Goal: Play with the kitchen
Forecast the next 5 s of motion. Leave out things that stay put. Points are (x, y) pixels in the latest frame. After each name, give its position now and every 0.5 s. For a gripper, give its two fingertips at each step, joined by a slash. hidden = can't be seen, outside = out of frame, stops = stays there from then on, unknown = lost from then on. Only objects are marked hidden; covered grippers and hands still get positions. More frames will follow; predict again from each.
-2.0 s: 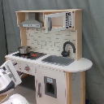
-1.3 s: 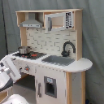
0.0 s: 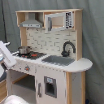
gripper: (10, 42)/(17, 51) (6, 37)/(13, 46) (1, 34)/(9, 43) outside/(5, 41) outside/(1, 39) outside/(2, 38) (1, 23)/(7, 35) (8, 17)/(13, 30) (14, 13)/(19, 26) (19, 11)/(24, 25) (25, 11)/(29, 25)

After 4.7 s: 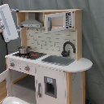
gripper: (21, 11)/(25, 25) (27, 11)/(31, 25) (33, 14)/(36, 28) (37, 17)/(38, 23) (38, 20)/(38, 20) (41, 17)/(41, 17) (44, 17)/(44, 17) (51, 16)/(51, 16) (59, 19)/(59, 19) (60, 22)/(60, 22) (58, 23)/(58, 23)

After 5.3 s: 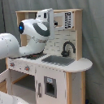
white toy microwave door: (58, 22) (57, 21) (56, 21) (56, 21) (56, 20) (57, 20) (58, 20) (58, 20) stops
gripper: (58, 24)/(58, 24) (52, 23)/(52, 23) (50, 22)/(50, 22) (48, 22)/(48, 22) (49, 21)/(49, 21) (49, 20)/(49, 20) (48, 20)/(48, 20) (48, 20)/(48, 20) (47, 21)/(47, 21) (49, 23)/(49, 23) (48, 20)/(48, 20)

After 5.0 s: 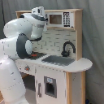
gripper: (48, 20)/(48, 20) (44, 19)/(44, 19) (39, 18)/(39, 18) (37, 16)/(39, 21) (34, 14)/(38, 24) (30, 16)/(34, 26) (23, 20)/(28, 29) (18, 26)/(23, 34) (14, 35)/(20, 42) (10, 40)/(15, 48) (6, 44)/(12, 51)

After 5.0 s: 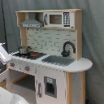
gripper: (6, 44)/(12, 51) (5, 48)/(11, 55) (8, 53)/(14, 60) (11, 58)/(17, 65) (14, 61)/(19, 69) (15, 62)/(20, 71) (17, 63)/(21, 72) (18, 63)/(21, 72) (20, 63)/(22, 72) (21, 64)/(23, 73) (22, 65)/(23, 74)

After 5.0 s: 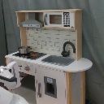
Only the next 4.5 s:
gripper: (22, 65)/(23, 74) (24, 65)/(26, 74) (25, 65)/(28, 74) (27, 64)/(30, 73) (27, 64)/(30, 73) (27, 66)/(28, 70) (28, 68)/(28, 68) stops

